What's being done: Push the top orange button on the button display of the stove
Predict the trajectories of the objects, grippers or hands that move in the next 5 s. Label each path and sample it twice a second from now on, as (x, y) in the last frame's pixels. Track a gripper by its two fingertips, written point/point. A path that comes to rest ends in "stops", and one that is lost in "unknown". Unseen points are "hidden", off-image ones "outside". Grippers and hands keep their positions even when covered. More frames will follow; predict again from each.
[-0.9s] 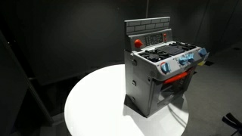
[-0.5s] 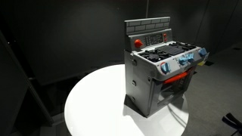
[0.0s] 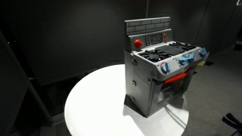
black robot gripper: (236, 48)/(240, 45) (209, 42)/(221, 40) (193, 38)/(207, 35) (182, 37)/(197, 34) (175, 37)/(189, 34) (172, 35)/(186, 32) (169, 36)/(184, 32) (168, 36)/(183, 33) (167, 36)/(181, 33) (167, 37)/(181, 33) (169, 37)/(183, 34)

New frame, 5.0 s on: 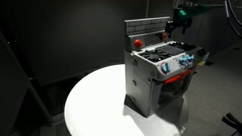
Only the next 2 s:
black robot gripper: (169, 37)/(183, 34) (175, 38)/(190, 34) (185, 39)/(199, 34) (196, 41)/(209, 36) (206, 42)/(218, 38)

